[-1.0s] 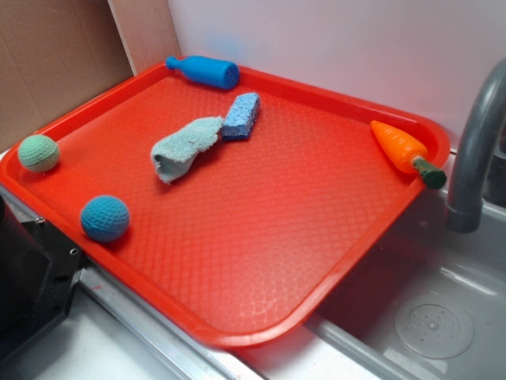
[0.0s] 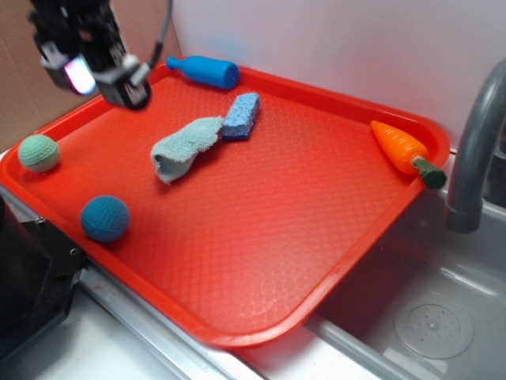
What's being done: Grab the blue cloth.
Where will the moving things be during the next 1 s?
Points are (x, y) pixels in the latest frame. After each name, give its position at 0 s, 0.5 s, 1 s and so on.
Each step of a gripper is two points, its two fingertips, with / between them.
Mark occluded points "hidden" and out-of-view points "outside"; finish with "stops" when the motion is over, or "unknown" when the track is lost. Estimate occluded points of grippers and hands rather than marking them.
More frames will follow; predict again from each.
robot's right gripper: (90, 87)/(133, 98) (160, 146)/(200, 162) (182, 151)/(202, 160)

